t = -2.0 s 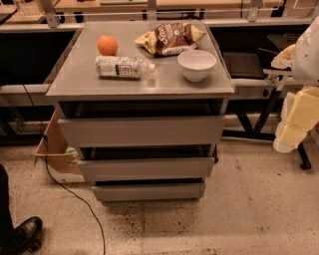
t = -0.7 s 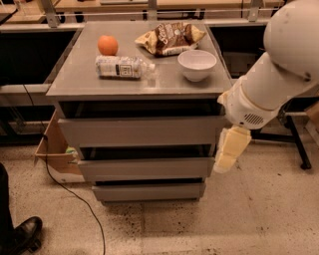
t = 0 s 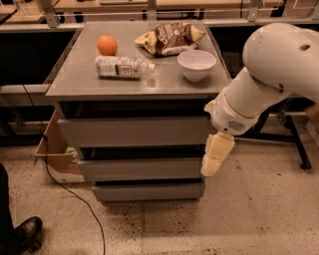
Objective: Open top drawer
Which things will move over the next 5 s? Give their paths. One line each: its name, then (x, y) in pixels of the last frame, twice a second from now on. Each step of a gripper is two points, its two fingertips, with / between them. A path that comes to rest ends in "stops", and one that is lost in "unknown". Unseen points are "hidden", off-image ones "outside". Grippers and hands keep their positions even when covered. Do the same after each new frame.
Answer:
grey top drawer: (143, 124) (143, 124) (143, 124) (143, 124) (143, 124) (143, 124) (143, 124) (143, 124) (143, 126) (142, 129) (142, 130)
robot gripper: (205, 109)/(206, 174) (194, 116)/(194, 177) (188, 118)/(185, 175) (183, 117)/(178, 170) (180, 113)/(175, 164) (180, 108)/(173, 158) (176, 106)/(169, 154) (174, 110)/(167, 153) (172, 118)/(167, 149) (170, 122)/(168, 136) (169, 127)/(168, 139)

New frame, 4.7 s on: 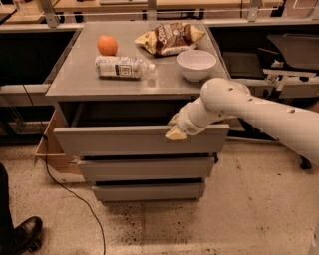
grey top drawer: (143, 129) (142, 131) (142, 134) (143, 136) (142, 137) (142, 137) (142, 137) (142, 137) (142, 137) (142, 138) (142, 143)
robot gripper: (169, 124)/(168, 136) (168, 128)/(167, 140) (169, 132)/(168, 144) (169, 132)/(168, 153) (174, 124)/(173, 176) (174, 131)/(174, 161) (174, 133)/(175, 145) (173, 130)/(174, 134) (170, 131)/(171, 134) (168, 134)/(169, 138) (168, 142)/(169, 145)

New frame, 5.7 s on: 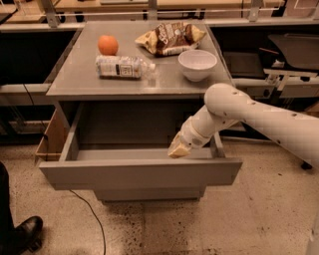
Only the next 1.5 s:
grey top drawer: (142, 148) (142, 155) (142, 159) (142, 160)
robot gripper: (168, 152)/(170, 155) (171, 165)/(172, 168) (173, 168)/(175, 172) (175, 168)/(177, 172)

